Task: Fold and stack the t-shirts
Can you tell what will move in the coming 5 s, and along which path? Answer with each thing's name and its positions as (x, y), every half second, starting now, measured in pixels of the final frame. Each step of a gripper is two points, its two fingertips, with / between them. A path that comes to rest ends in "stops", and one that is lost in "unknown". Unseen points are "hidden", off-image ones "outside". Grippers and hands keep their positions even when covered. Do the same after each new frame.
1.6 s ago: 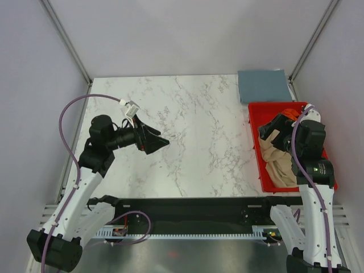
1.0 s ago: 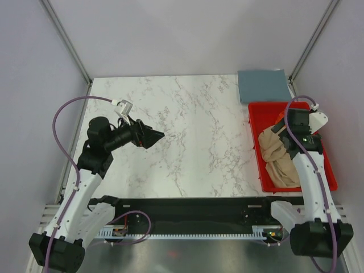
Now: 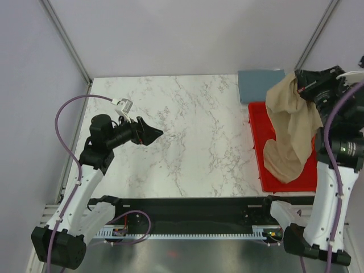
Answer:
tan t-shirt: (291, 126) (250, 136) (214, 143) (189, 148) (180, 152) (180, 150) (181, 150) (181, 150) (181, 150) (183, 149) (188, 142)
robot's left gripper: (150, 127)/(162, 131) (136, 125)/(150, 125) (132, 126)/(147, 125) (127, 129)/(142, 124) (134, 130)/(147, 127) (138, 138)/(149, 135) (146, 153)/(157, 148) (154, 160)/(163, 156) (138, 150)/(145, 146) (150, 152)/(159, 147) (155, 131)/(155, 131)
robot's right gripper: (298, 71)/(298, 71) (244, 89)/(244, 89) (166, 114)/(166, 114) (140, 115)/(140, 115) (195, 133)/(195, 133) (156, 99)/(163, 99) (210, 144)/(221, 146) (222, 158)/(232, 161) (209, 138)/(218, 139) (207, 138)/(212, 139) (222, 126)/(222, 126)

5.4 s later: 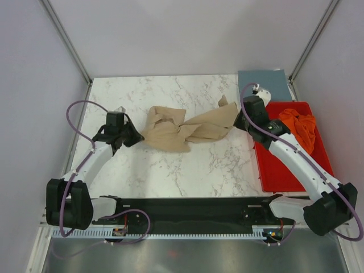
tan t-shirt: (189, 126) (176, 139) (176, 139) (173, 143) (172, 151) (172, 152) (172, 152) (172, 152) (168, 142) stops
robot's left gripper: (143, 138)/(143, 138) (132, 142)/(140, 137) (144, 127)/(153, 123) (116, 124)/(116, 124) (117, 143)/(123, 139) (129, 122)/(135, 119) (136, 126)/(142, 124) (142, 126)/(142, 126) (132, 86)/(132, 86) (131, 87)/(131, 87) (129, 86)/(129, 86)
robot's right gripper: (237, 120)/(237, 120) (238, 154)/(238, 154) (237, 155)/(237, 155) (244, 157)/(244, 157) (242, 161)/(242, 161) (240, 162)/(240, 162) (239, 162)/(239, 162) (239, 161)/(239, 161) (229, 137)/(236, 139) (231, 146)/(239, 149) (238, 165)/(244, 171)

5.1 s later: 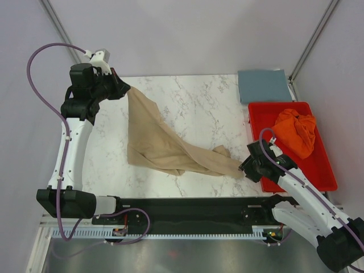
tan t-shirt: (167, 143) (167, 143) (167, 143) (169, 133) (163, 100) (170, 110) (177, 132) (174, 114) (173, 80) (172, 98) (172, 113)
robot's left gripper: (129, 86)/(129, 86) (130, 87)/(130, 87) (130, 87)/(130, 87) (128, 76)/(128, 76) (83, 19)/(83, 19) (36, 52)/(36, 52) (100, 56)/(100, 56) (72, 12)/(72, 12) (98, 85)/(98, 85) (122, 139)/(122, 139) (127, 142)/(127, 142)
robot's right gripper: (239, 169)/(245, 175) (238, 172)/(243, 178) (240, 171)/(240, 171) (244, 141)/(244, 141) (258, 44)/(258, 44) (319, 74)/(319, 74) (250, 59)/(250, 59) (242, 19)/(242, 19) (240, 84)/(240, 84) (241, 155)/(241, 155) (244, 156)/(244, 156)

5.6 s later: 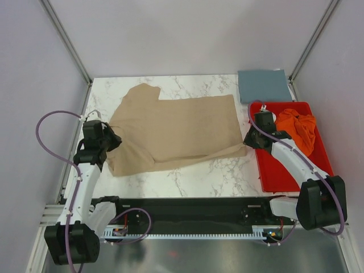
tan t-shirt: (172, 129) (171, 127) (170, 125) (170, 123) stops
robot's left gripper: (119, 138)/(119, 138) (121, 126)/(121, 126) (120, 114)/(120, 114) (122, 110)/(122, 110) (122, 103)/(122, 103) (123, 100)/(123, 100) (120, 101)/(120, 101) (119, 116)/(124, 114) (116, 145)/(121, 143) (111, 142)/(116, 140) (114, 153)/(120, 148)
robot's right gripper: (245, 142)/(245, 142) (245, 132)/(245, 132) (246, 131)/(246, 131) (245, 127)/(245, 127) (243, 126)/(243, 126) (242, 126)/(242, 126) (240, 121)/(242, 122) (231, 127)/(234, 127) (237, 146)/(239, 147) (239, 148)/(243, 149) (234, 141)/(240, 145)

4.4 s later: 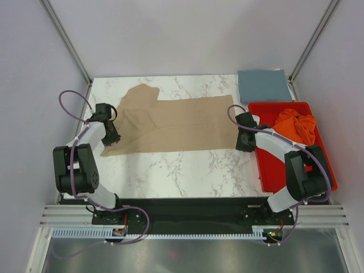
tan t-shirt: (169, 122) (169, 122) (169, 122) (171, 126) (173, 130) stops
robot's left gripper: (111, 144)/(116, 142) (114, 153)/(120, 147) (114, 157)/(118, 153) (111, 149)/(111, 149) (107, 158)/(111, 154) (113, 156)/(118, 152) (107, 139)/(113, 134) (121, 126)/(126, 122) (126, 128)/(130, 125) stops
robot's right gripper: (240, 149)/(243, 150) (235, 141)/(240, 144) (235, 144)/(239, 148) (242, 146)/(242, 146) (243, 153)/(247, 155) (227, 145)/(231, 146) (222, 144)/(227, 146) (166, 114)/(169, 114) (150, 123)/(154, 122) (149, 122)/(152, 121) (150, 122)/(150, 122)

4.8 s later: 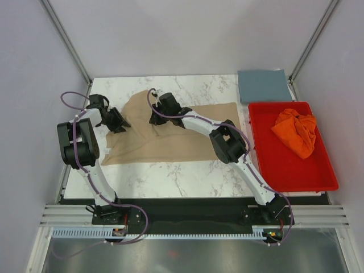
tan t-shirt: (172, 131) (171, 130) (171, 130) (171, 130) (171, 130) (170, 129) (170, 128) (169, 127) (168, 125) stops
robot's left gripper: (125, 130)/(129, 126) (123, 130)/(127, 126) (123, 130)/(127, 126) (119, 109)/(124, 105) (124, 95)/(129, 92) (139, 96)/(143, 94) (136, 94)/(136, 94) (128, 91)/(128, 91) stops
robot's right gripper: (150, 122)/(150, 122) (152, 119)/(152, 119) (155, 118)/(155, 118) (161, 112)/(168, 111) (180, 103)/(188, 101) (189, 102)/(197, 101) (220, 103)/(228, 102) (225, 102)/(232, 101) (224, 101)/(231, 98) (224, 98)/(230, 96) (224, 96)/(229, 95)

